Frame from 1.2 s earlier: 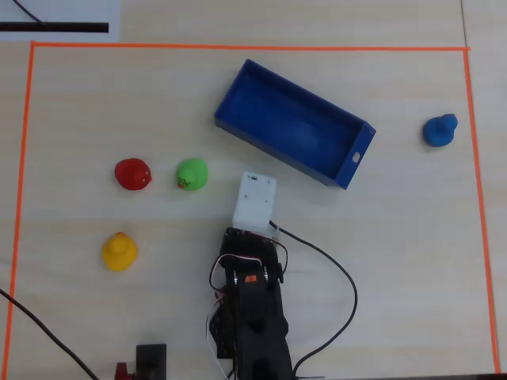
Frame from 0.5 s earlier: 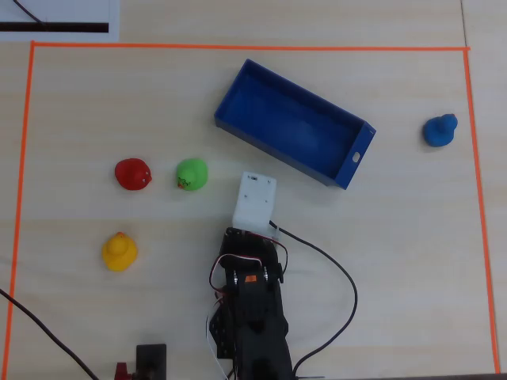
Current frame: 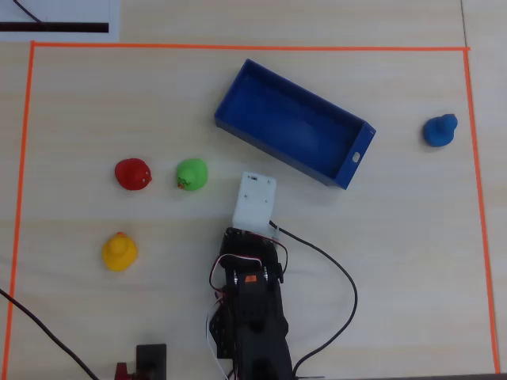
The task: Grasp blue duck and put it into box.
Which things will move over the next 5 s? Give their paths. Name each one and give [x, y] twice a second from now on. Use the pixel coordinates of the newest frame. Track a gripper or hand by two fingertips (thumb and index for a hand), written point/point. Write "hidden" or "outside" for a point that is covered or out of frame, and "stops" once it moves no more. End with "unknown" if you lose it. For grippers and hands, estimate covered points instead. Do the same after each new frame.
small black object: hidden hidden hidden hidden hidden [1, 216] [6, 206] [19, 201] hidden hidden hidden
human hand: outside outside outside outside outside outside [8, 169]/[0, 167] [18, 172]/[7, 165] outside outside outside
gripper: [243, 235]/[240, 234] [308, 183]/[296, 175] [472, 162]/[452, 130] [482, 148]/[459, 110] [478, 122]/[450, 90] [474, 136]/[447, 106] [470, 132]/[443, 104] [458, 130]/[431, 104] [462, 131]/[441, 109] [462, 133]/[459, 129] [399, 106]/[397, 101]

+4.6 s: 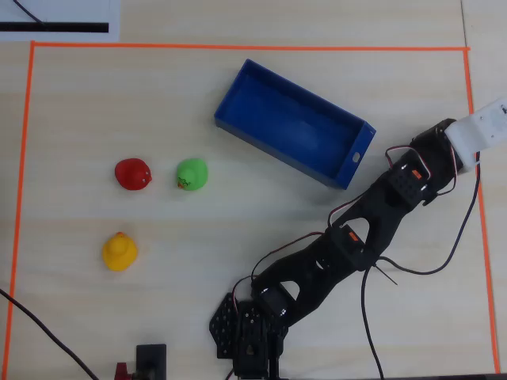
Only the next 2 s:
gripper: [461, 132]/[459, 127] [374, 102]/[371, 97] [280, 119]/[268, 104] [272, 144]/[269, 141] [237, 216]/[237, 216]

